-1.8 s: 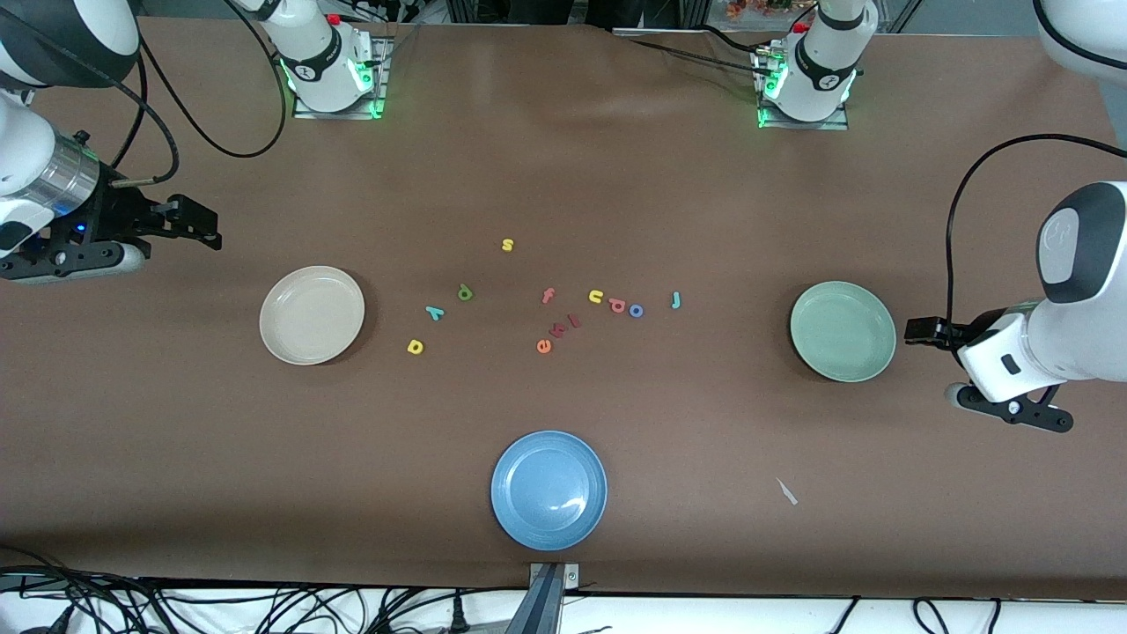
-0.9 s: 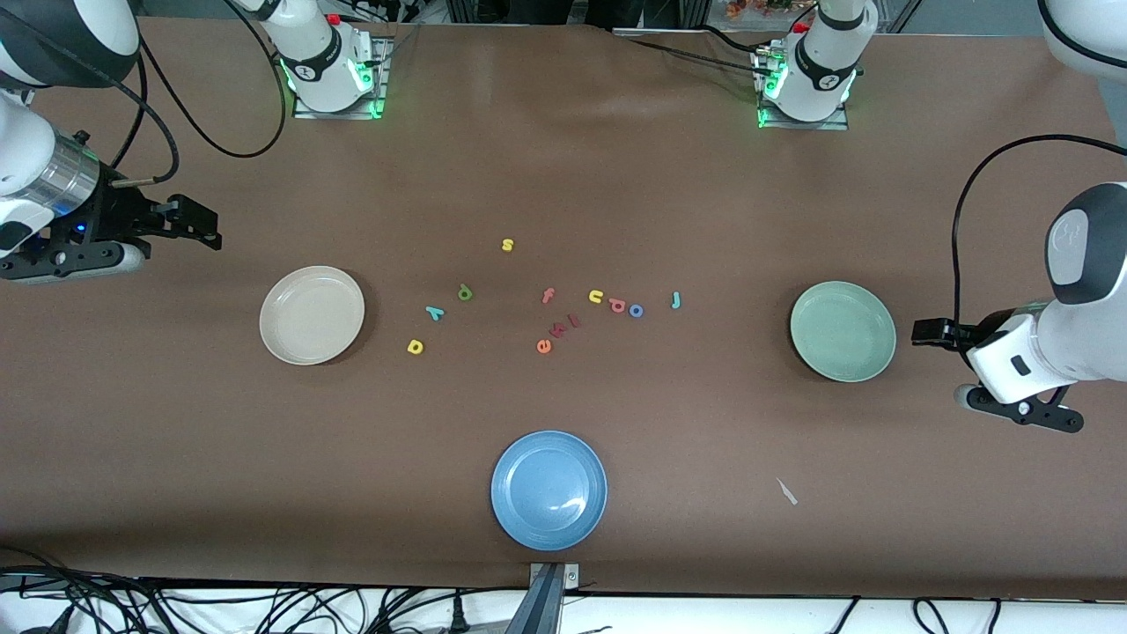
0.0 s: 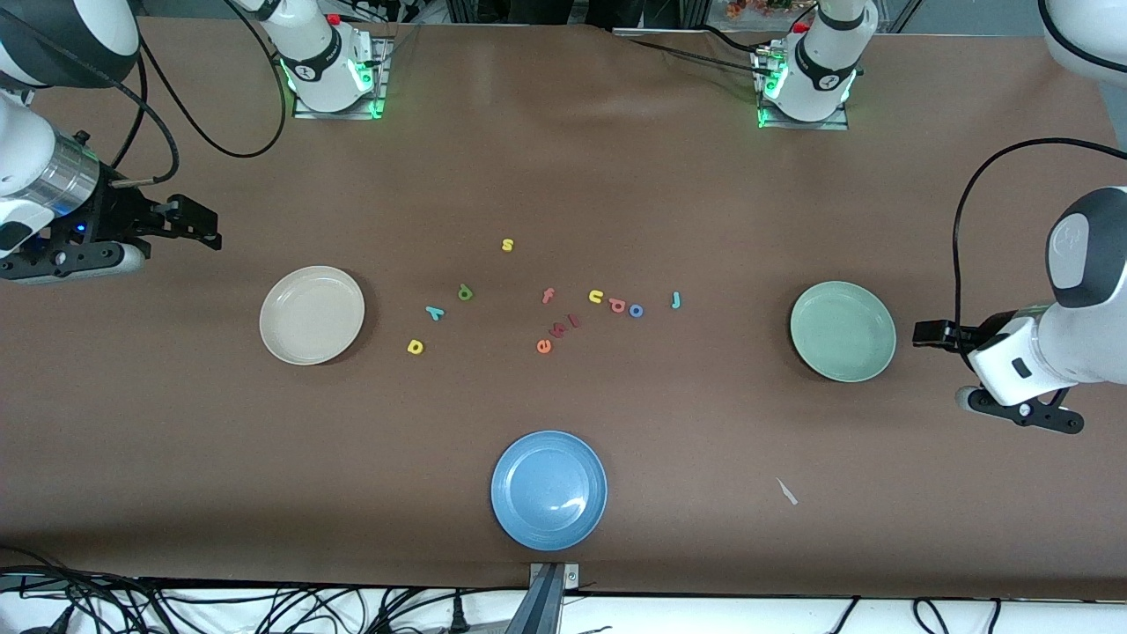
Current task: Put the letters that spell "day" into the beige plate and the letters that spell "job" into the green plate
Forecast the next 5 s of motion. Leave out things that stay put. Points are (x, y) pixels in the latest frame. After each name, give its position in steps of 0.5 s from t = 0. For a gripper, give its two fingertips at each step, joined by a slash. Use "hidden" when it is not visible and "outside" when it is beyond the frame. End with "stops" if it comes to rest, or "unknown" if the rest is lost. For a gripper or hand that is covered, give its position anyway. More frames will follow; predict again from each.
robot's right gripper: (153, 252)/(217, 244) (153, 253)/(217, 244) (153, 252)/(217, 244) (151, 252)/(214, 244) (172, 250)/(234, 240) (240, 262)/(300, 251) (291, 286)/(348, 278) (339, 303)/(391, 305) (370, 315)/(417, 318) (388, 331)/(433, 332) (393, 340)/(437, 340)

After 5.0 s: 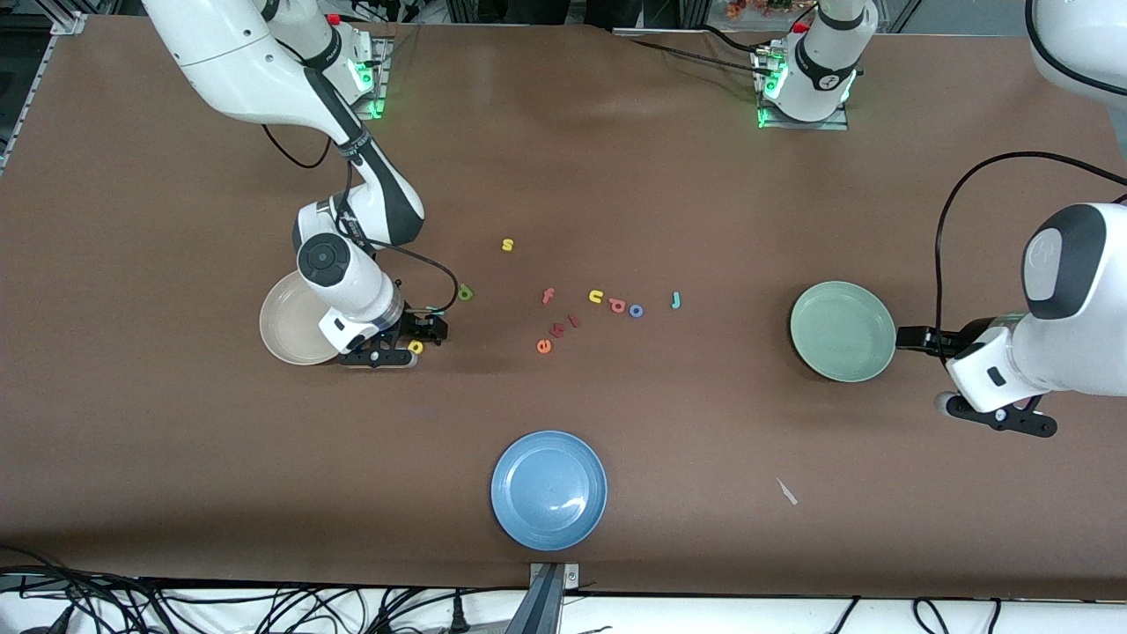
yellow letter a: (416, 347) (416, 347) (415, 347) (413, 347) (364, 333) hidden hidden (282, 312) stops
robot's left gripper: (902, 342)/(962, 356) (847, 342)/(907, 353) (841, 343)/(899, 353) (784, 337)/(843, 342) (691, 330)/(740, 328) (664, 302)/(707, 302) (662, 295)/(700, 293) (660, 300)/(688, 298) (672, 300)/(676, 300) (719, 300)/(723, 300) (836, 317)/(841, 317)
robot's right gripper: (393, 341)/(437, 340) (399, 343)/(434, 343) (407, 346)/(425, 345) (406, 348)/(420, 347) (348, 330)/(363, 328) (274, 293)/(294, 288) (313, 287)/(356, 283) (398, 296)/(439, 295) (410, 306)/(448, 305) (421, 306)/(457, 304) (422, 308)/(452, 306)

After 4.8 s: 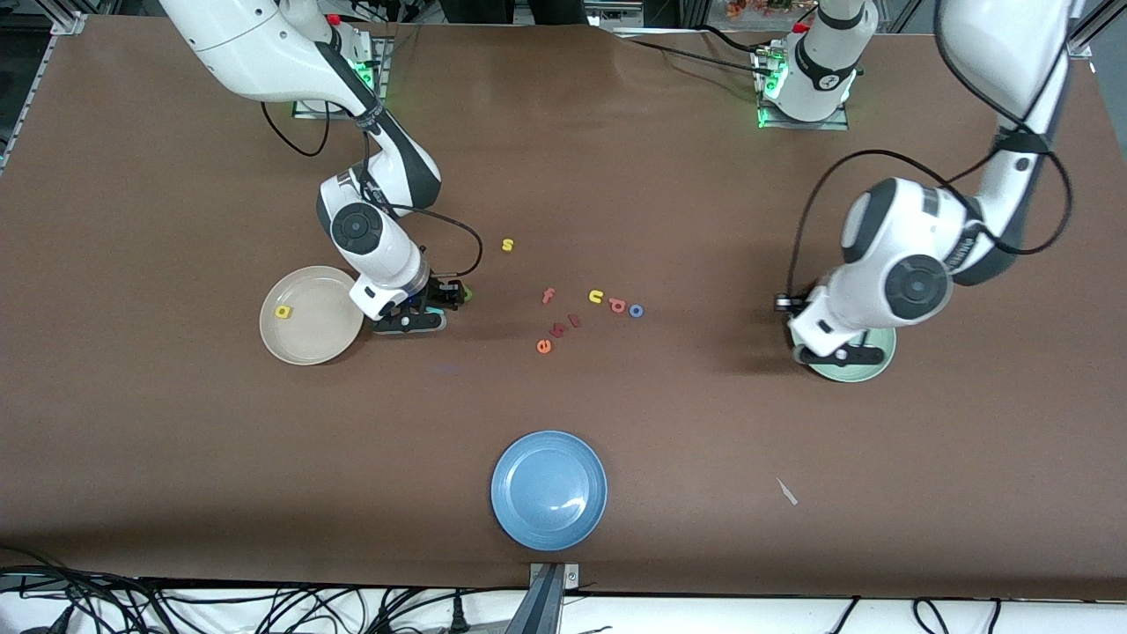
teal letter y: (435, 313) (435, 313) (433, 376) (433, 401) (433, 412) (433, 412) (433, 412) (431, 414) stops
robot's left gripper: (796, 307)/(800, 307) (830, 327)/(838, 328) (792, 323)/(835, 325) (691, 301)/(738, 289) (620, 307)/(656, 283) (620, 317)/(648, 290) (621, 318)/(646, 293) (625, 318)/(642, 300) (628, 315)/(638, 306) (635, 319)/(643, 311) (702, 327)/(712, 319)
robot's right gripper: (422, 308)/(454, 306) (424, 309)/(448, 307) (426, 310)/(442, 309) (425, 312)/(444, 311) (387, 371)/(423, 367) (411, 398)/(444, 399) (418, 394)/(451, 396) (404, 404)/(436, 406) (406, 414)/(436, 416) (418, 414)/(442, 415) (422, 415)/(433, 416)

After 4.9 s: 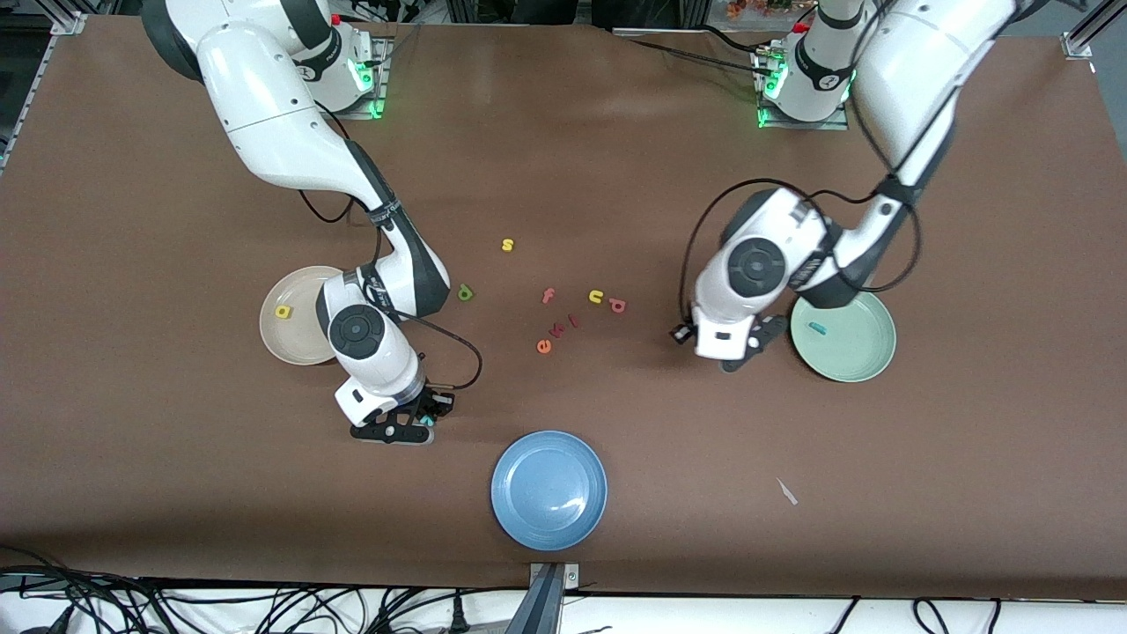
teal letter y: (426, 419) (422, 416) (387, 372) (352, 327) (326, 292) hidden (326, 292) stops
robot's left gripper: (688, 327)/(697, 319) (817, 329)/(829, 325) (851, 327)/(870, 325) (803, 328)/(850, 320) (684, 308)/(728, 287) (613, 314)/(643, 281) (607, 314)/(629, 283) (605, 312)/(625, 284) (607, 310)/(620, 291) (613, 310)/(619, 301) (626, 326)/(634, 317)
robot's right gripper: (421, 415)/(435, 416) (421, 415)/(431, 415) (372, 404)/(383, 404) (304, 310)/(314, 309) (287, 280)/(318, 276) (351, 288)/(389, 288) (427, 277)/(465, 283) (445, 286)/(481, 290) (449, 290)/(478, 292) (457, 292)/(472, 293) (437, 299)/(452, 299)

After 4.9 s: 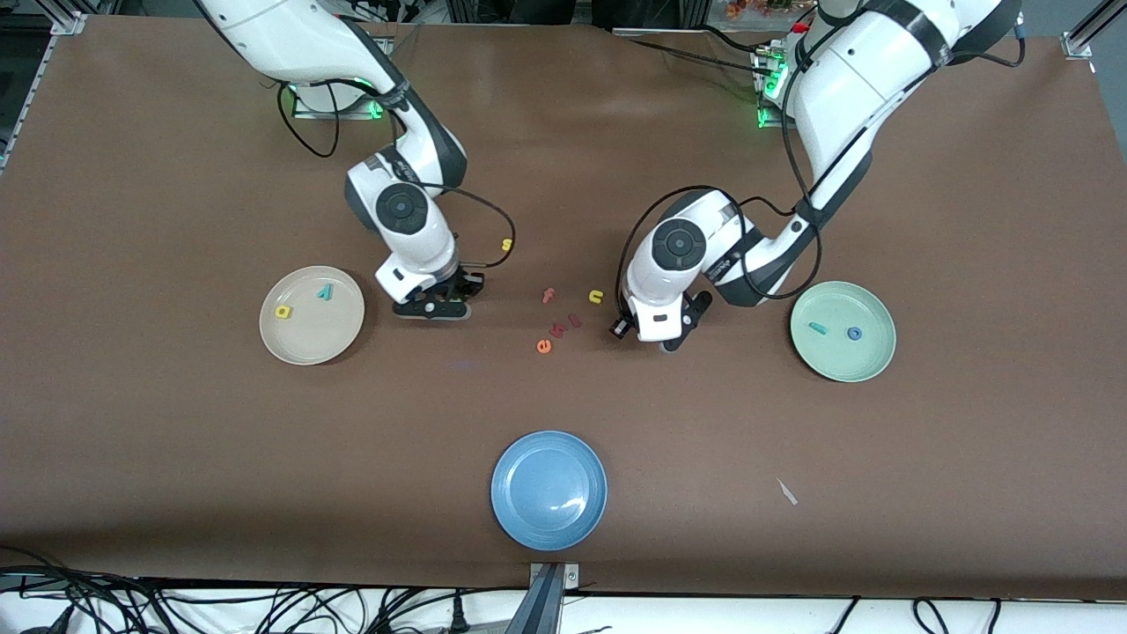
robot's left gripper: (622, 324)/(630, 315) (691, 326)/(701, 318) (812, 317)/(825, 313) (846, 313)/(867, 310) (862, 333)/(917, 323) (870, 349)/(930, 340) (900, 344)/(962, 343) (910, 361)/(971, 360) (891, 356)/(950, 356) (880, 354)/(938, 354) (871, 350)/(928, 351)
robot's right gripper: (448, 297)/(462, 297) (328, 307)/(344, 304) (303, 308)/(323, 304) (288, 315)/(327, 307) (207, 282)/(269, 272) (145, 270)/(207, 259) (153, 270)/(215, 259) (156, 250)/(217, 239) (122, 217)/(187, 211) (108, 241)/(176, 239) (129, 244)/(196, 239)

